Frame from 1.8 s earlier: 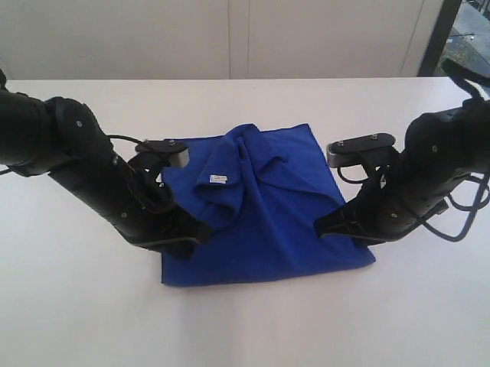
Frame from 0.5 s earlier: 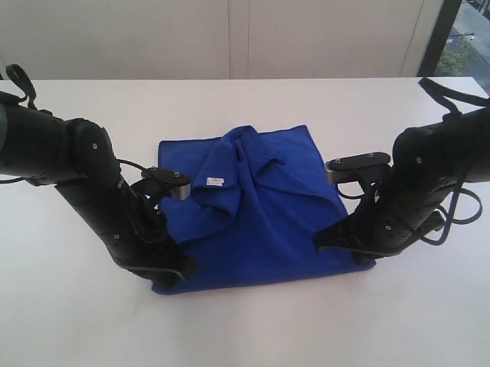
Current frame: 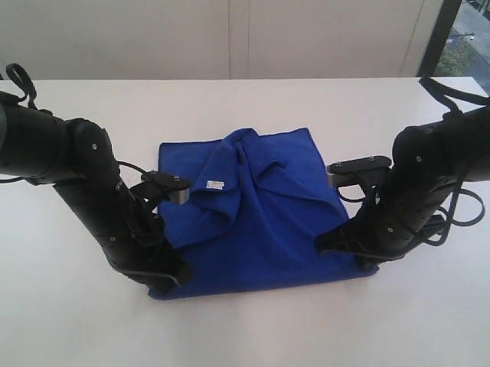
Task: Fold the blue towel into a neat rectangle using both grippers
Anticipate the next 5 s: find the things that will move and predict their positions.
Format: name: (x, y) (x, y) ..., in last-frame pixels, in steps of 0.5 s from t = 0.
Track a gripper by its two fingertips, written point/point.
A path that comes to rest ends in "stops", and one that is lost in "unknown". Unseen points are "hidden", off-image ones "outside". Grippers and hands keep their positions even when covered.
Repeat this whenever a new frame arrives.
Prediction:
robot's left gripper: (162, 290)/(165, 291) (152, 294)/(154, 295) (150, 292)/(152, 294) (152, 268)/(154, 270) (140, 227)/(143, 228) (122, 203)/(125, 205) (136, 191)/(139, 193) (177, 181)/(179, 182) (194, 174)/(196, 175) stops
robot's right gripper: (363, 269)/(363, 269) (362, 279)/(362, 279) (361, 287)/(361, 287) (357, 271)/(357, 271) (366, 243)/(375, 241) (375, 225)/(384, 223) (363, 221)/(371, 219) (337, 168)/(337, 168) (302, 158)/(305, 159) (292, 154)/(299, 157) (284, 162)/(293, 166)

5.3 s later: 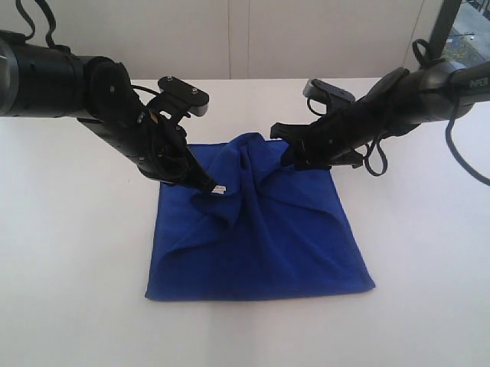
robot's left gripper: (191, 179)/(194, 180) (191, 180)/(193, 181) (191, 180)/(193, 181) (191, 180)/(193, 181) (192, 183)/(194, 185) (193, 186)/(195, 187) (194, 184)/(196, 185) (194, 184)/(196, 185) (194, 184)/(196, 185) (207, 170)/(209, 171) (228, 181)/(237, 184)
robot's right gripper: (282, 162)/(295, 166) (285, 167)/(293, 169) (291, 154)/(291, 154) (297, 131)/(297, 131) (309, 122)/(309, 122) (296, 151)/(309, 154) (287, 156)/(301, 162) (279, 155)/(292, 160) (286, 153)/(287, 153) (286, 137)/(287, 138) (287, 138)/(288, 138)

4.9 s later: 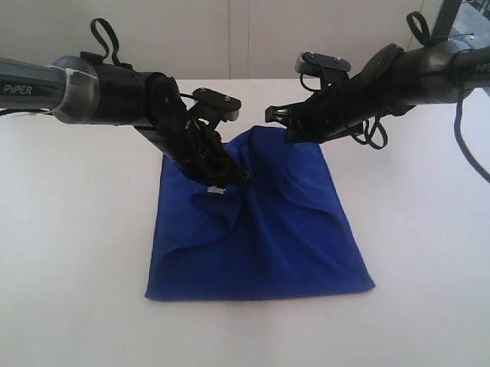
blue towel: (253, 221) (253, 221) (253, 221) (253, 221) (253, 221) (253, 216) (252, 210) (252, 209) (253, 231) (254, 252) (255, 257)
robot's left gripper: (225, 181)/(228, 183) (223, 183)/(244, 191) (236, 184)/(256, 194) (229, 179)/(247, 192) (228, 178)/(246, 191) (228, 186)/(230, 188) (196, 141)/(198, 142) (175, 101)/(177, 103) (156, 153)/(159, 155) (147, 267)/(149, 272) (143, 363)/outside
robot's right gripper: (287, 138)/(288, 138) (287, 138)/(288, 138) (287, 139)/(288, 139) (287, 141)/(287, 141) (286, 141)/(287, 141) (286, 141)/(287, 141) (287, 139)/(288, 139) (308, 101)/(309, 101) (329, 113)/(330, 112) (379, 205)/(380, 204) (402, 275)/(403, 274)

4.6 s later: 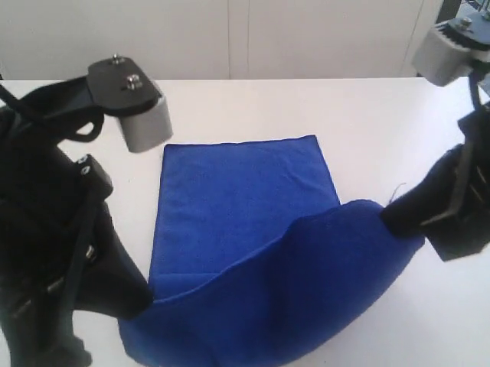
blue towel: (254, 256) (255, 257) (256, 258) (256, 258) (256, 249) (255, 240) (255, 230) (255, 221) (254, 215) (254, 203) (253, 197)
robot's left gripper: (138, 291)/(141, 295) outside (117, 260)/(120, 264) (137, 149)/(140, 152) (139, 127)/(142, 128) (146, 128)/(149, 129) (163, 115)/(166, 116) (162, 113)/(165, 114) (166, 103)/(168, 104) (168, 113)/(170, 113) (172, 96)/(175, 97)
robot's right gripper: (389, 215)/(390, 214) (408, 289)/(409, 287) (393, 231)/(394, 230) (359, 169)/(361, 168) (343, 143)/(344, 143) (325, 123)/(326, 123) (316, 110)/(317, 110) (319, 107)/(320, 107) (317, 90)/(318, 90) (312, 113)/(312, 113) (308, 84)/(309, 84)

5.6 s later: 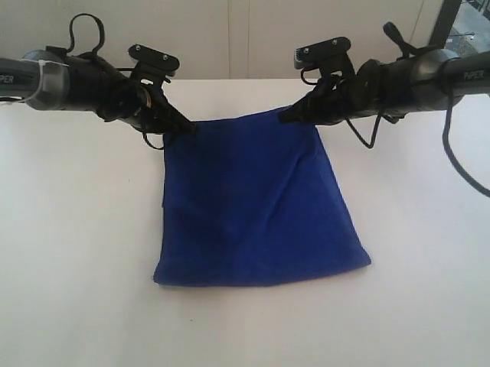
blue towel: (253, 203) (254, 206) (255, 209) (255, 209) (255, 209) (255, 209) (255, 209) (255, 209) (255, 210) (256, 210) (258, 213)
robot's left gripper: (171, 121)/(173, 122) (170, 123)/(193, 129) (117, 116)/(142, 123) (131, 153)/(134, 154) (166, 213)/(169, 214) (166, 242)/(169, 243) (165, 243)/(167, 244) (137, 231)/(140, 232) (140, 239)/(159, 240) (144, 267)/(170, 266) (152, 270)/(163, 270)
robot's right gripper: (306, 111)/(307, 111) (299, 116)/(317, 110) (310, 104)/(321, 100) (335, 130)/(335, 130) (346, 214)/(346, 214) (347, 261)/(347, 261) (357, 285)/(357, 285) (365, 246)/(365, 246) (354, 244)/(372, 243) (360, 254)/(363, 254) (365, 269)/(365, 269)

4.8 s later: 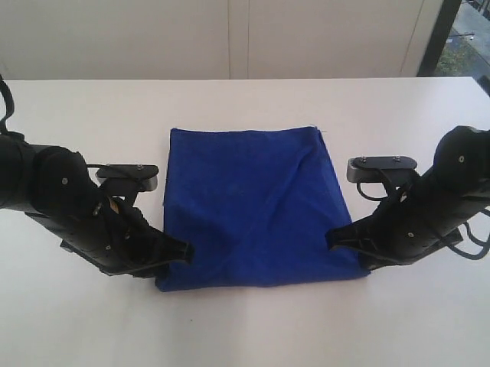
blue towel: (256, 211) (260, 216) (265, 221) stops
robot's left gripper: (145, 270)/(170, 270) (154, 273)/(157, 273) (149, 276)/(152, 276) (162, 244)/(164, 244) (163, 268)/(165, 268) stops
robot's right gripper: (363, 263)/(364, 263) (370, 271)/(370, 271) (374, 282)/(382, 282) (348, 195)/(368, 195) (334, 165)/(352, 167) (335, 194)/(353, 196) (329, 202)/(347, 203) (337, 206)/(338, 206) (334, 207)/(343, 207) (334, 206)/(342, 206) (335, 195)/(340, 195)

